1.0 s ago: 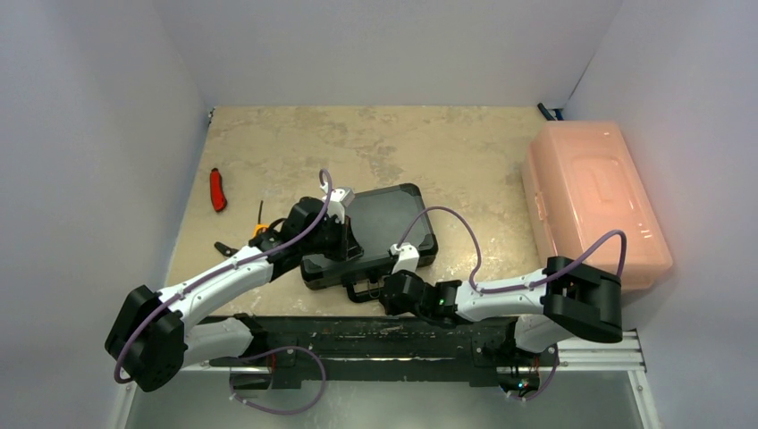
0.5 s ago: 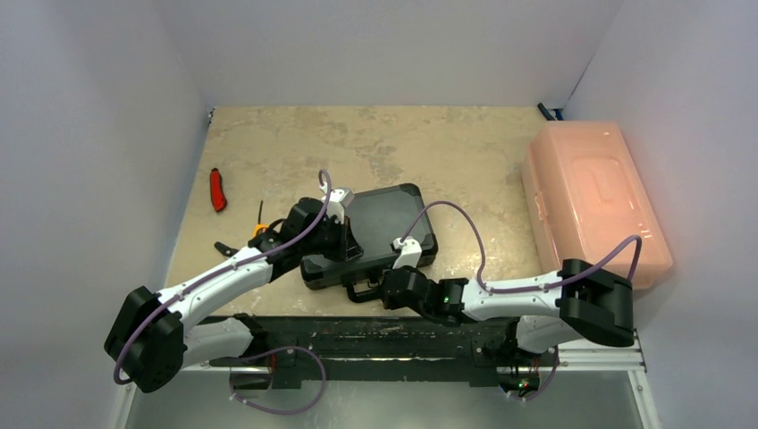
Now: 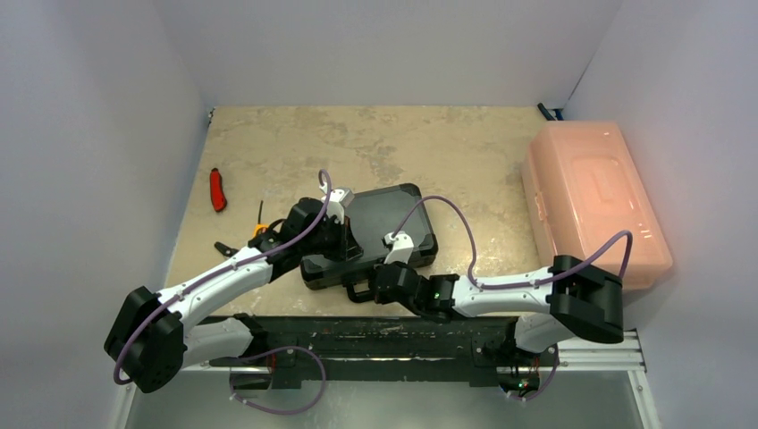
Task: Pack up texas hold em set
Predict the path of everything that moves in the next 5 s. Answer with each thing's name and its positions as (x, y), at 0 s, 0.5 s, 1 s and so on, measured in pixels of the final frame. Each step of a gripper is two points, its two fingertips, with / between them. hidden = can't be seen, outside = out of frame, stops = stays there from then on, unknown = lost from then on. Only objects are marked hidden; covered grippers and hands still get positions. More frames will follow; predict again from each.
robot's left gripper: (362, 251)/(362, 251) (362, 251)/(362, 251) (362, 251)/(362, 251) (361, 252)/(361, 252) (360, 252)/(360, 252) (360, 252)/(360, 252) (360, 252)/(360, 252) (360, 252)/(360, 252) (358, 252)/(358, 252) (351, 253)/(353, 254) (329, 255)/(347, 259)

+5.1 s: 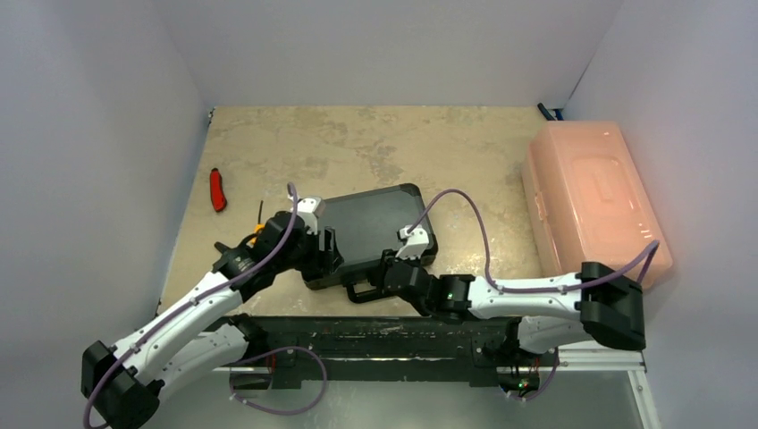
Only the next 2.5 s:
robot's left gripper: (321, 255)/(342, 260) (272, 219)/(309, 220) (234, 213)/(270, 207) (247, 201)/(281, 200) stops
robot's right gripper: (374, 270)/(385, 268) (386, 251)/(420, 246) (402, 240)/(437, 236) (411, 236)/(448, 233) (410, 233)/(447, 227) (406, 230)/(442, 223)

